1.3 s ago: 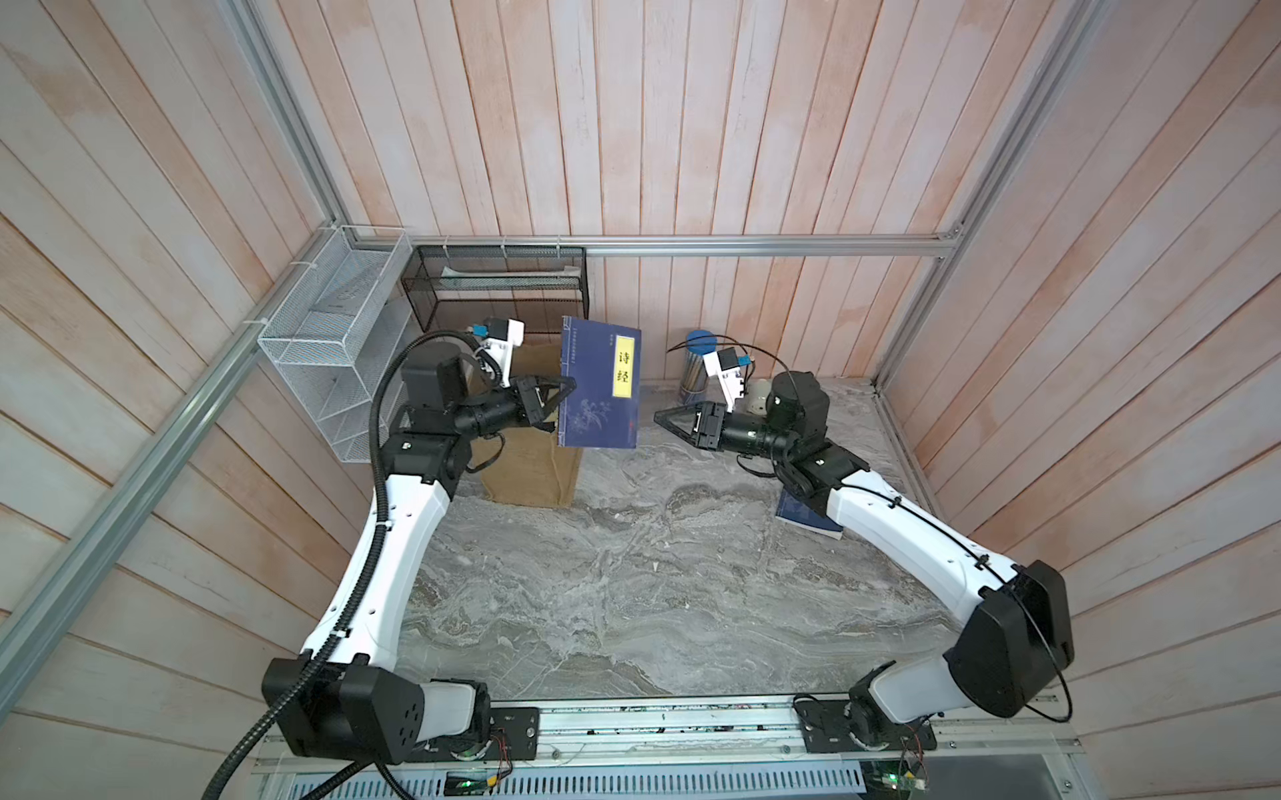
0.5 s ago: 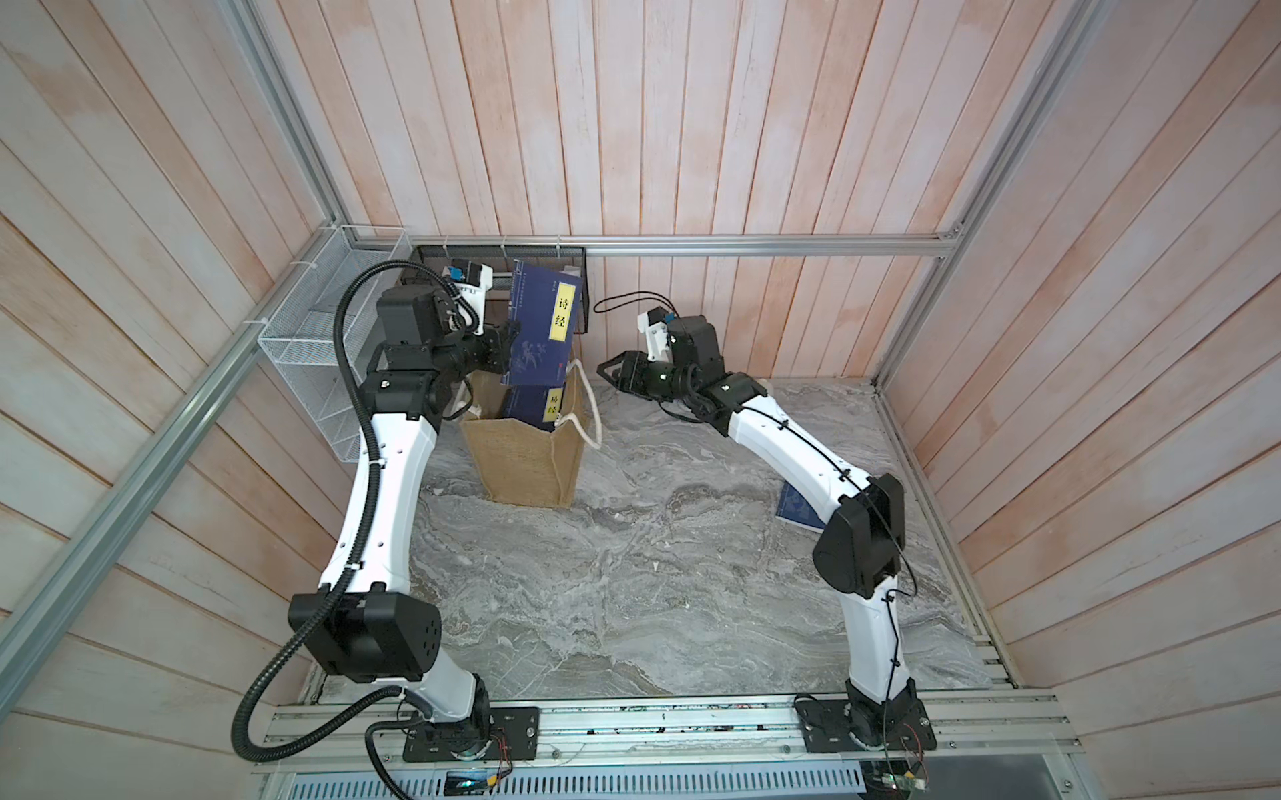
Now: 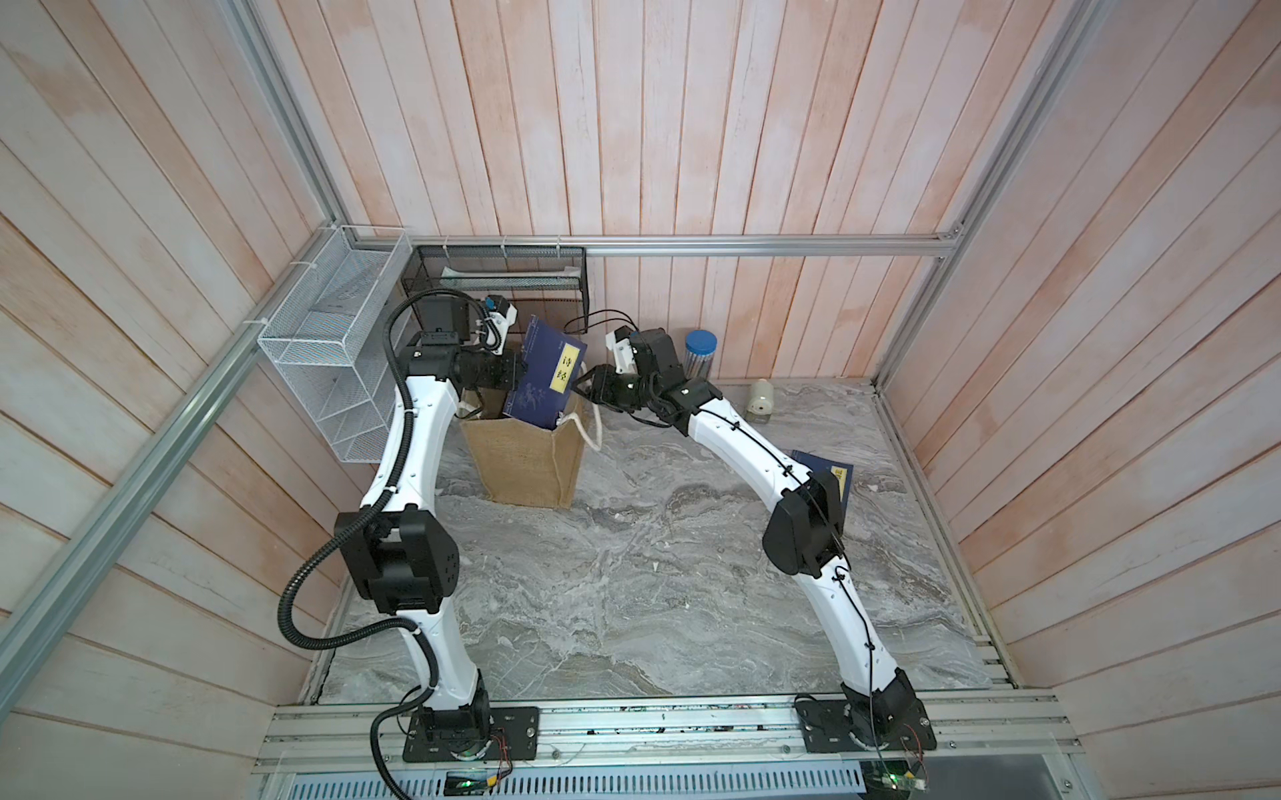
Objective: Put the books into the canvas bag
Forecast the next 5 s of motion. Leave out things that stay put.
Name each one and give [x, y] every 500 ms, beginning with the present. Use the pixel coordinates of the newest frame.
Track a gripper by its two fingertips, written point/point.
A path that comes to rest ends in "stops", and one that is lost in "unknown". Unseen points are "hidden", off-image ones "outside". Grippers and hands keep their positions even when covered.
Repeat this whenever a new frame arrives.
dark navy book with yellow label: [544, 374] [540, 383] [535, 393] [530, 402] hidden hidden [528, 406] stops
blue book with yellow label: [815, 492] [815, 492] [815, 492] [815, 492] [815, 492] [815, 492] [815, 492] [815, 492] [800, 490] [766, 494] [704, 514]
robot's left gripper: [522, 368]/[526, 368] [506, 386]/[509, 386] [510, 404]/[513, 404] [507, 408]/[512, 407] [491, 376]/[511, 376] [565, 369]/[586, 371] [689, 437]/[706, 437] [755, 480]/[771, 478] [756, 497]/[773, 495] [735, 508]/[750, 505] [682, 561]/[695, 556]
robot's right gripper: [570, 386]/[583, 391] [563, 395]/[573, 399] [565, 397]/[569, 398] [565, 398]/[570, 399] [574, 391]/[585, 393] [691, 409]/[707, 414] [824, 483]/[839, 496] [833, 506]/[849, 520] [833, 505]/[844, 513] [788, 503]/[797, 506] [721, 522]/[729, 523]

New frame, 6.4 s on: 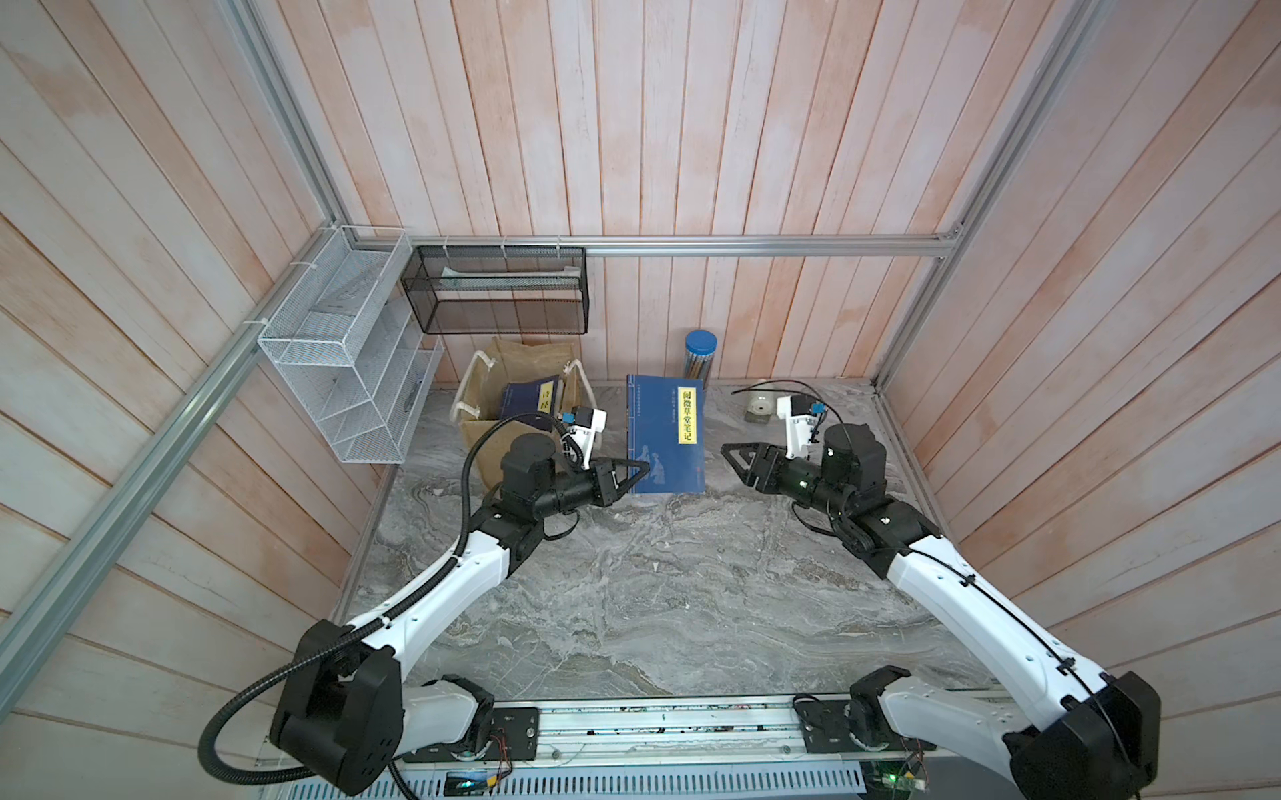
blue book with yellow label: [667, 434] [680, 427] [677, 424] [670, 421] [663, 420] [554, 332] [542, 366] [533, 382] [526, 392] [524, 398] [522, 404]
robot's left gripper: [645, 466]/[647, 467] [652, 465]/[654, 467] [645, 458]/[646, 459] [641, 448]/[644, 451] [631, 409]/[632, 409] [528, 326]/[531, 326] [529, 348]/[531, 349] [512, 371]/[515, 371] [507, 387]/[510, 387] [496, 384]/[509, 384] [471, 348]/[493, 351]
robot's right gripper: [724, 447]/[740, 449] [712, 433]/[719, 432] [708, 436]/[708, 436] [707, 438]/[707, 438] [696, 435]/[697, 435] [674, 392]/[681, 394] [606, 378]/[618, 383] [573, 380]/[585, 385] [570, 391]/[582, 396] [569, 392]/[581, 397] [586, 377]/[600, 380]

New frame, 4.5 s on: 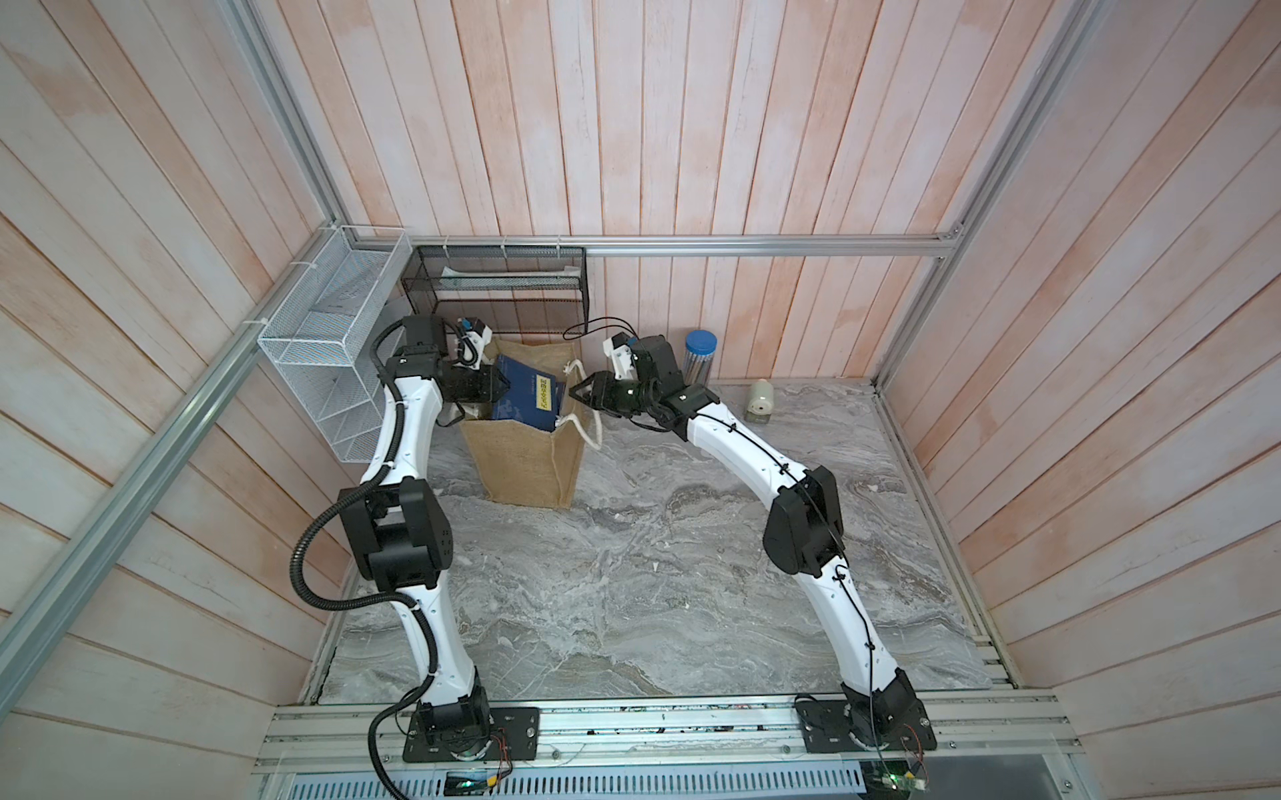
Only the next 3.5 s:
robot's left gripper: [496, 384]/[509, 384] [471, 348]/[493, 351] [449, 412]/[496, 418] [460, 487]/[510, 483] [467, 509]/[514, 506] [465, 512]/[511, 505] [464, 490]/[509, 485] [469, 484]/[516, 482]
robot's right gripper: [569, 392]/[581, 397] [586, 377]/[600, 380] [644, 415]/[663, 415] [738, 452]/[776, 451] [814, 504]/[866, 511] [824, 500]/[877, 508] [826, 501]/[877, 509] [828, 477]/[879, 486]

